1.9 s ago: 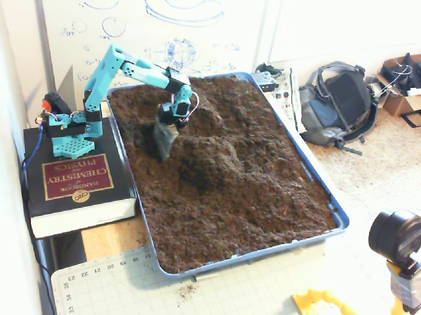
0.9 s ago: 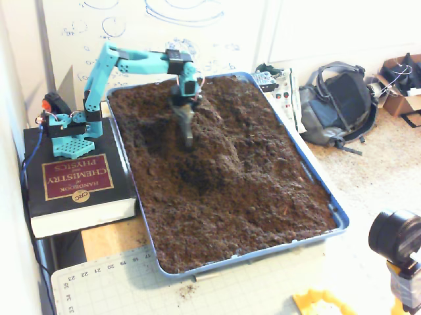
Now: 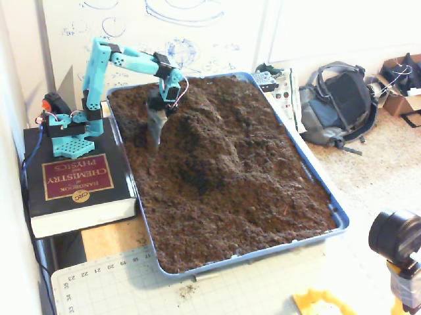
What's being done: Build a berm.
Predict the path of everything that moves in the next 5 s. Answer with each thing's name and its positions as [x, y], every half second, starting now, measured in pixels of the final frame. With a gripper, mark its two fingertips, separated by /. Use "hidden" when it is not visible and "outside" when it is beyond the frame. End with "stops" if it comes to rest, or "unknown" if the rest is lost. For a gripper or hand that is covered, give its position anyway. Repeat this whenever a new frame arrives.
flat scoop blade: [157, 125] [158, 126] [166, 128] [180, 121] [193, 105] [185, 115] [162, 144] [163, 151] [184, 150] [197, 144] [205, 118]
robot gripper: [156, 121]/[160, 121] [157, 121]/[162, 121] [166, 123]/[170, 123] [180, 118]/[185, 117] [193, 102]/[198, 100] [185, 113]/[190, 111] [161, 139]/[166, 139] [163, 147]/[167, 147] [184, 146]/[189, 146] [196, 140]/[201, 139] [204, 115]/[209, 113]

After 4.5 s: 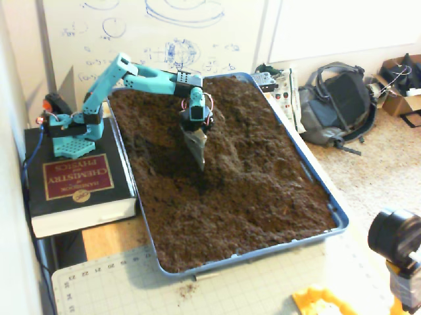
flat scoop blade: [197, 144] [205, 118] [195, 106] [185, 93] [203, 97] [228, 105] [240, 117] [243, 132] [247, 147] [230, 145] [222, 140]
robot gripper: [196, 140]/[201, 139] [204, 115]/[209, 113] [194, 103]/[199, 101] [184, 92]/[189, 90] [202, 97]/[207, 95] [227, 107]/[231, 104] [239, 119]/[243, 116] [243, 133]/[246, 130] [246, 147]/[249, 144] [230, 146]/[234, 144] [222, 140]/[227, 138]

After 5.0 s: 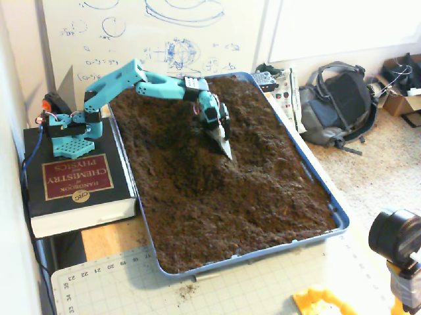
flat scoop blade: [222, 140] [248, 113] [239, 118] [229, 123] [220, 127] [210, 123] [228, 89] [180, 102] [137, 119] [135, 122] [136, 129]
robot gripper: [222, 140]/[227, 138] [247, 116]/[251, 113] [238, 120]/[242, 117] [229, 124]/[233, 121] [219, 126]/[223, 124] [209, 122]/[214, 120] [226, 90]/[230, 87] [178, 100]/[184, 97] [137, 117]/[142, 116] [134, 120]/[139, 118] [134, 127]/[139, 124]

